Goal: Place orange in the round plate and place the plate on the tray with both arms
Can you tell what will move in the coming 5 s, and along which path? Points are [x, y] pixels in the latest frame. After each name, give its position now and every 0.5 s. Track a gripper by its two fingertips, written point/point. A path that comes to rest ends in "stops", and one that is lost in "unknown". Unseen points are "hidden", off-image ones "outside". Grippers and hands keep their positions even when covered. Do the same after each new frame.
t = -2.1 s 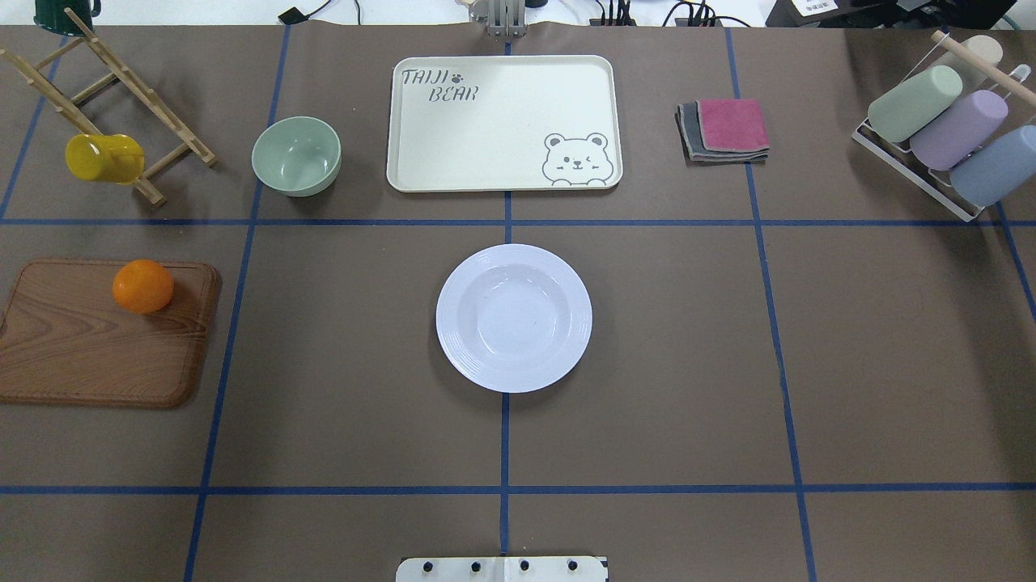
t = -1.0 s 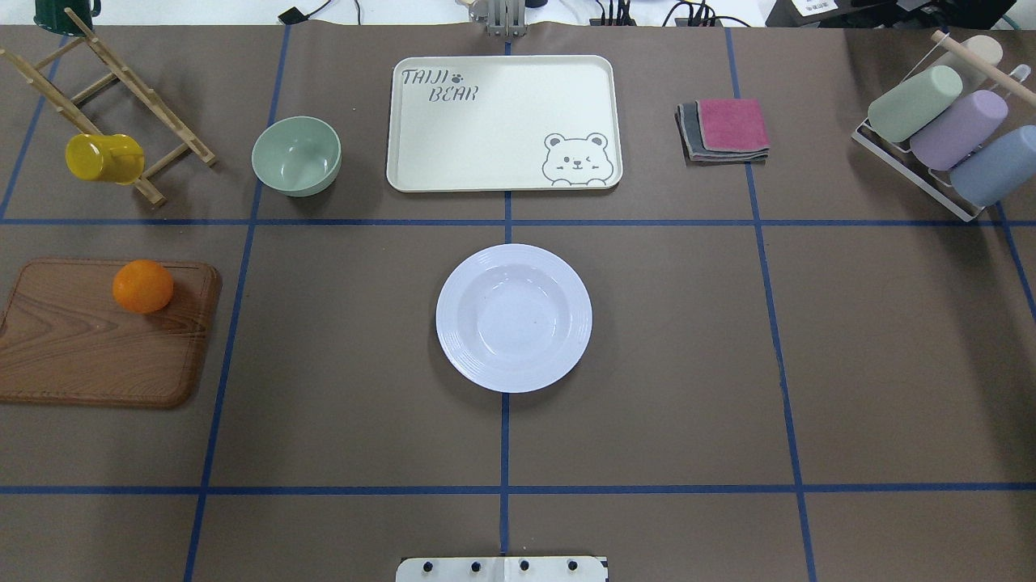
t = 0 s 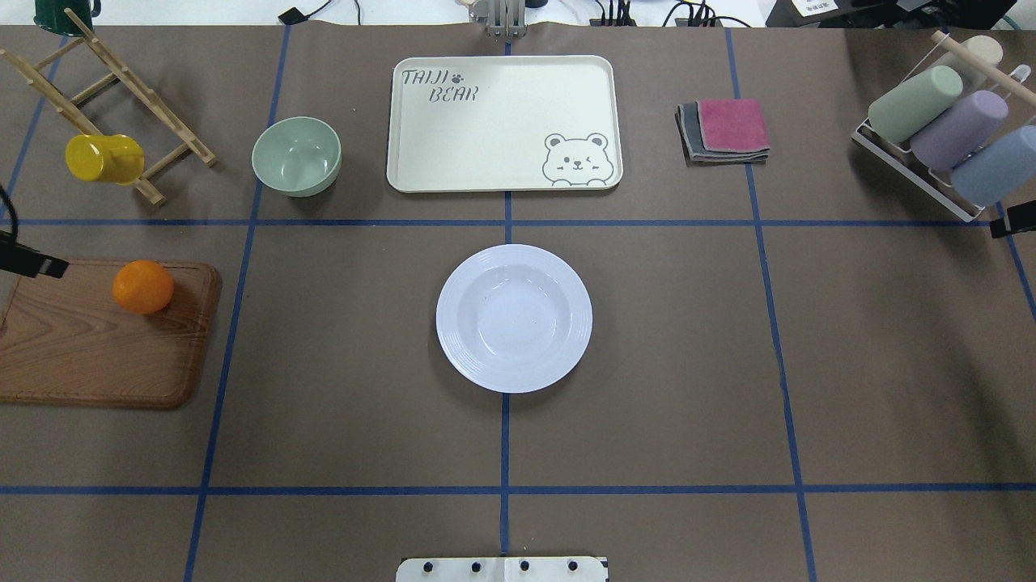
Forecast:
orange: [142, 286] [142, 286] [142, 286] [193, 268] [243, 250] [343, 252] [475, 289] [511, 313] [515, 319] [515, 317] [510, 324]
robot's left gripper: [11, 244]/[57, 270] [111, 251]/[155, 272] [126, 262]/[170, 283] [132, 270]/[175, 290] [180, 251]/[219, 264] [333, 237]/[380, 241] [459, 281]/[510, 282] [489, 306]/[539, 307] [485, 306]/[546, 308] [376, 236]/[440, 246] [134, 159]/[198, 186]
robot's right gripper: [998, 229]/outside [992, 231]/outside [992, 231]/outside [991, 230]/outside [985, 225]/outside [940, 198]/[996, 214] [889, 191]/[934, 222] [821, 198]/[858, 237] [757, 225]/[791, 266] [698, 253]/[725, 298] [640, 297]/[663, 342]

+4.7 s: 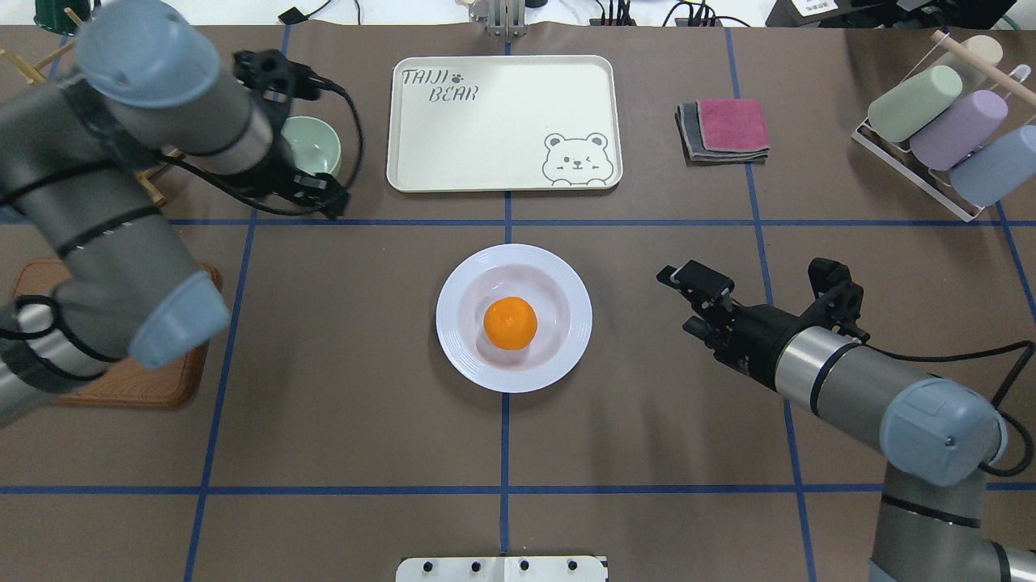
orange: [510, 323] [510, 324] [510, 325] [510, 325] [510, 325] [509, 299] [508, 273] [492, 254] [501, 175] [502, 143] [498, 134]
white round plate: [513, 318] [513, 318] [513, 318] [513, 318] [513, 318] [507, 308] [502, 297] [506, 278] [515, 202] [515, 161] [510, 138]
robot's left gripper: [279, 199]/[344, 217] [11, 138]/[72, 168] outside outside stops
robot's right gripper: [666, 272]/[692, 317] [628, 307]/[650, 353] [605, 311]/[628, 357] [576, 307]/[595, 354] [565, 309]/[585, 356] [554, 316]/[567, 348] [559, 324]/[563, 335] [562, 292]/[562, 294] [570, 227]/[570, 230] [556, 129]/[556, 131] [539, 111]/[540, 119]

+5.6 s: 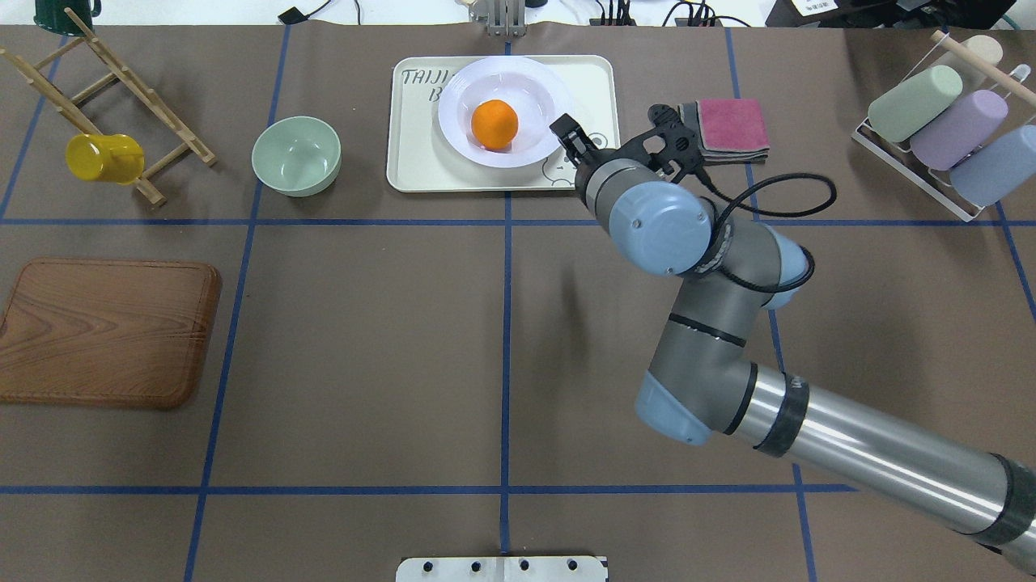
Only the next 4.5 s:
robot's right gripper: [570, 137]/[603, 181] [696, 123]/[758, 147] [905, 125]/[976, 125] outside outside stops

